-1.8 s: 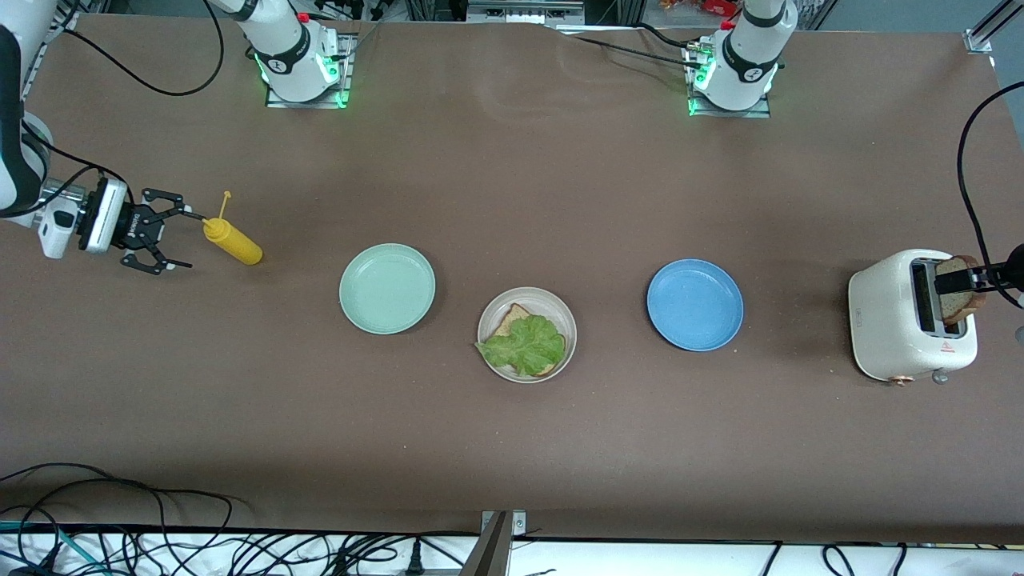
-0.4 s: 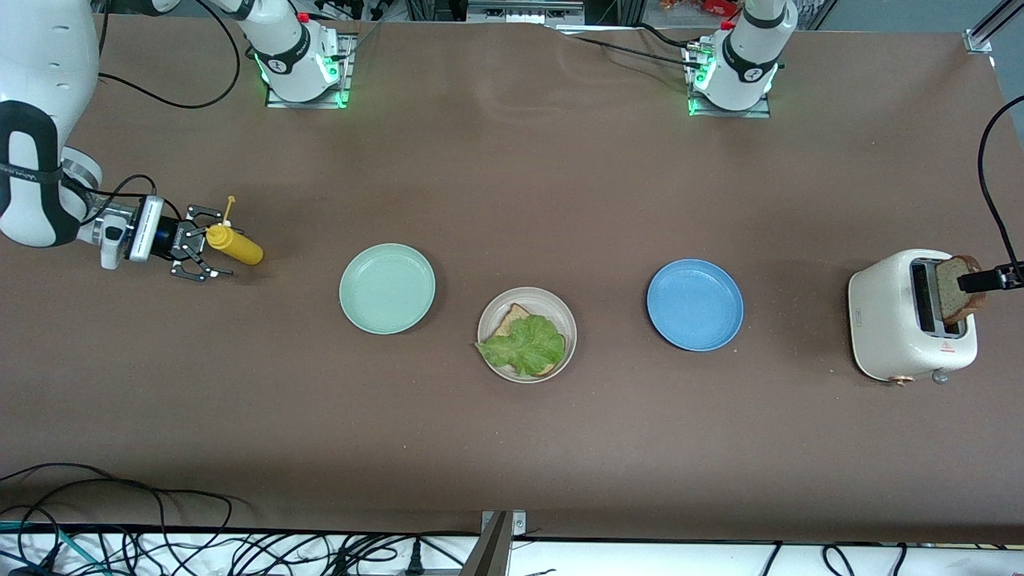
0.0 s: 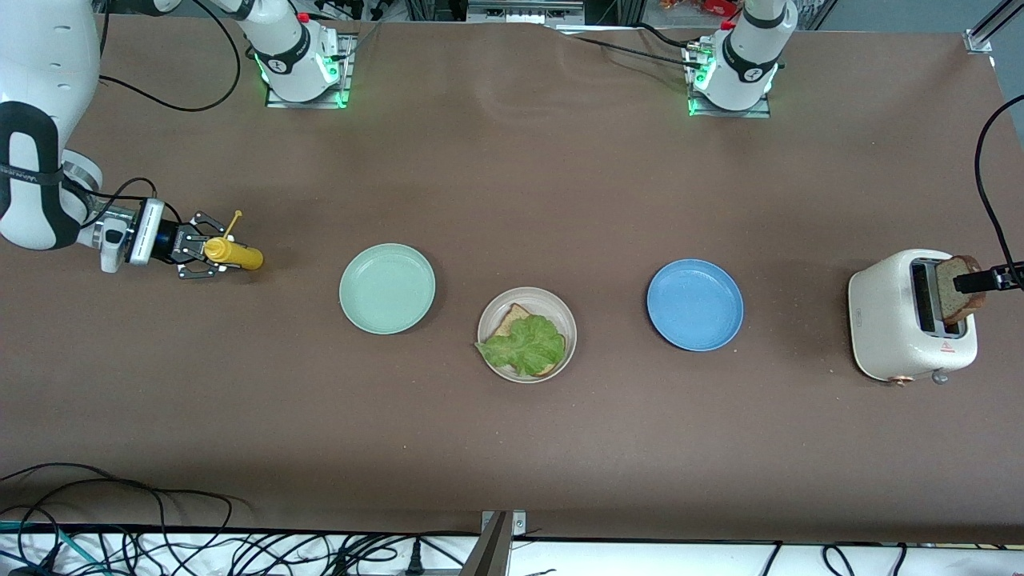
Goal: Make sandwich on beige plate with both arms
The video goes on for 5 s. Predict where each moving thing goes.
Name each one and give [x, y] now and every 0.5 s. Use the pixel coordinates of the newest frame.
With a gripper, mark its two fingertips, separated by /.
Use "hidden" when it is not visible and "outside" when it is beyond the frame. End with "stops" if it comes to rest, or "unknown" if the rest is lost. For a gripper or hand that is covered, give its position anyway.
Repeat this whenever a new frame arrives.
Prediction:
yellow mustard bottle: [234, 254] [225, 276] [248, 292] [320, 298] [398, 299] [427, 296] [428, 302] [428, 307] [413, 314] [349, 312] [257, 279]
robot's left gripper: [957, 283]/[1019, 273] [931, 281]/[985, 273] [921, 275]/[977, 269] [928, 273]/[986, 272] [944, 270]/[1002, 273] [950, 270]/[1008, 274] [950, 263]/[1006, 268] [948, 262]/[1000, 268] [950, 263]/[985, 269] [961, 265]/[968, 267] [960, 267]/[967, 269]
robot's right gripper: [241, 266]/[246, 246] [235, 282]/[238, 271] [251, 295]/[251, 293] [315, 304]/[316, 302] [403, 303]/[404, 301] [430, 300]/[431, 298] [429, 306]/[430, 304] [422, 312]/[423, 310] [417, 321]/[417, 319] [332, 323]/[333, 320] [250, 290]/[250, 288]

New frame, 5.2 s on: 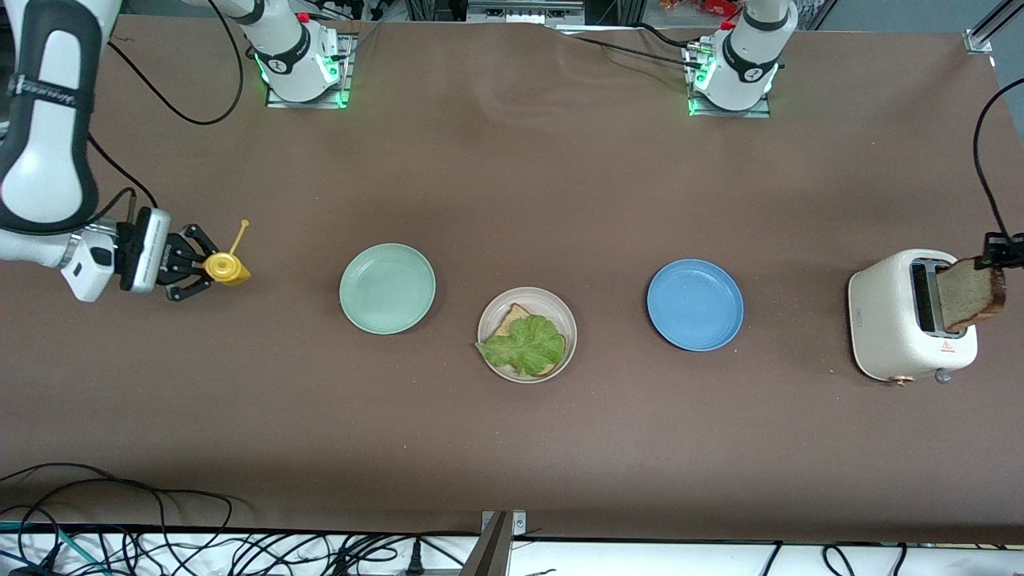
yellow mustard bottle: [227, 269] [210, 246] [228, 248] [237, 256] stops
toasted bread slice: [970, 294] [960, 301] [857, 302] [752, 294] [677, 286] [603, 287] [556, 305] [529, 323] [519, 330] [522, 333] [527, 333]
robot's left gripper: [975, 265]/[980, 266] [983, 269]/[989, 270] [881, 272]/[886, 274] [760, 262]/[765, 264] [669, 249]/[673, 250] [613, 261]/[616, 262] [548, 286]/[551, 286] [528, 303]/[531, 303] [529, 306]/[532, 306] [532, 310]/[538, 310] [530, 317]/[552, 314]
robot's right gripper: [238, 276]/[239, 274] [221, 253]/[222, 251] [238, 254]/[239, 252] [247, 261]/[247, 259] [242, 274]/[248, 247] [201, 274]/[208, 237] [156, 283]/[162, 242] [140, 294]/[147, 250] [135, 302]/[146, 260] [121, 277]/[153, 241] [78, 238]/[136, 226]

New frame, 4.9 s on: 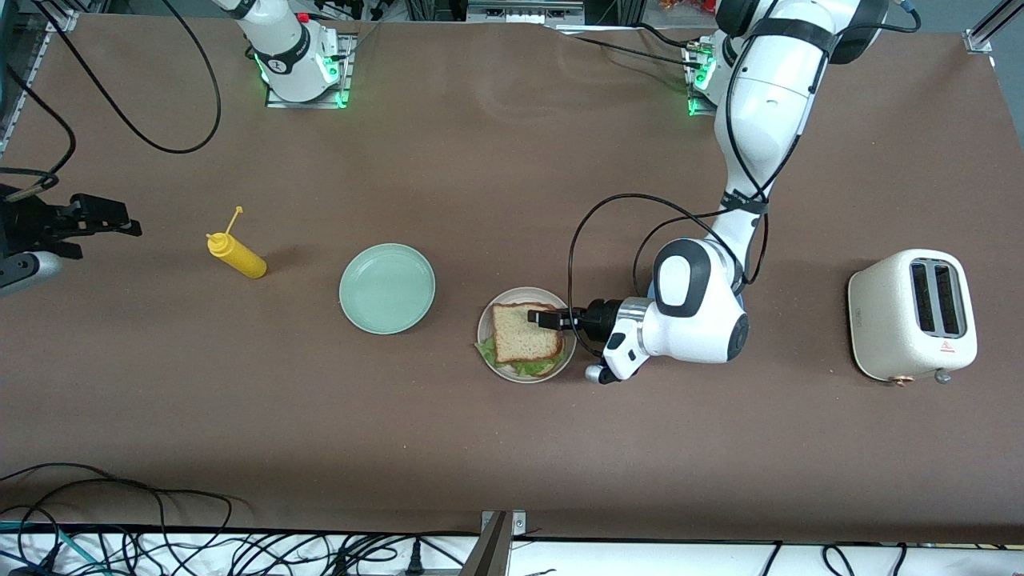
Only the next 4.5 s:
robot's left gripper: [529, 314]/[546, 313] [537, 323]/[565, 319] [555, 334]/[583, 330] [598, 333]/[631, 334] [658, 332]/[697, 335] [709, 327]/[760, 337] [784, 300]/[839, 313] [817, 223]/[879, 240] [813, 218]/[872, 233] [854, 226]/[916, 245]
robot's right gripper: [83, 250]/[137, 230] [56, 226]/[116, 222] [52, 207]/[115, 207] [72, 225]/[134, 224] [113, 249]/[171, 249] [116, 251]/[174, 251] [114, 249]/[173, 252] [106, 248]/[167, 252] [102, 232]/[165, 240] [106, 216]/[166, 228]

